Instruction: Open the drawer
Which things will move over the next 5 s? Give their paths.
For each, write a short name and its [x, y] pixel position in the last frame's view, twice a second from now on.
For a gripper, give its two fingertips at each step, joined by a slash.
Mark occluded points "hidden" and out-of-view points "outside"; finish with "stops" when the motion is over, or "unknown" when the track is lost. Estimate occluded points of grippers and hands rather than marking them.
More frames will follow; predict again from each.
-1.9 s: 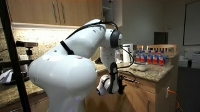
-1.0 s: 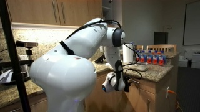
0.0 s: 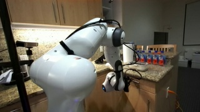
gripper: [131, 79]/[132, 80] [131, 79]/[131, 80] [131, 79]/[131, 80] [130, 79]/[131, 80] [127, 80]/[127, 82] [117, 85]/[117, 85] [119, 82]/[120, 86] [122, 77]/[123, 84] [126, 76]/[127, 82] [130, 77]/[130, 80] [129, 78]/[129, 79]

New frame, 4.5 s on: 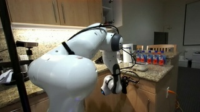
gripper: [130, 77]/[130, 80] [129, 78]/[129, 79] [129, 78]/[129, 79] [129, 78]/[129, 79] [129, 78]/[129, 79] [129, 78]/[129, 79] [129, 78]/[129, 79] [129, 78]/[129, 79] [129, 78]/[129, 79] [129, 78]/[129, 79] [126, 80]/[126, 81]

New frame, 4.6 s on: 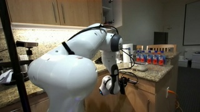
gripper: [129, 78]/[129, 80] [123, 81]/[123, 82] [117, 83]/[117, 84] [120, 79]/[121, 84] [124, 76]/[125, 84] [129, 75]/[129, 83] [131, 77]/[130, 85] [131, 79]/[131, 85] [132, 79]/[131, 81] stops

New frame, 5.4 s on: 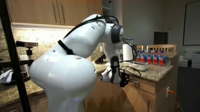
wooden drawer with metal handle: [134, 82] [134, 83] [133, 83] [133, 83] [133, 84] [132, 85] [131, 86] [131, 86] [130, 87] stops
gripper: [131, 79]/[131, 80] [131, 79]/[130, 81] [130, 79]/[130, 81] [130, 80]/[130, 81] [129, 80]/[129, 81] [124, 83]/[124, 84] [123, 84]/[123, 85] [122, 84]/[122, 85] [121, 84]/[121, 86] [120, 85]/[120, 86] [119, 86]/[119, 87]

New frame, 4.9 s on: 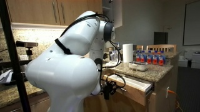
gripper: [119, 86]/[119, 87] [118, 86]/[119, 87] [114, 85]/[114, 88] [108, 85]/[108, 92] [102, 86]/[100, 95] [102, 81]/[100, 90] [102, 75]/[100, 83] [105, 71]/[101, 78] [105, 71]/[100, 77] [109, 77]/[103, 83] [112, 86]/[104, 91]

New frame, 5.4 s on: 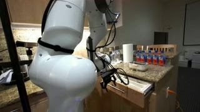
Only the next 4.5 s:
gripper: [115, 86]/[108, 91] [118, 87]/[112, 93] [117, 86]/[112, 92] [117, 86]/[113, 92] [116, 86]/[112, 92] [116, 86]/[112, 91] [114, 85]/[110, 91] stops

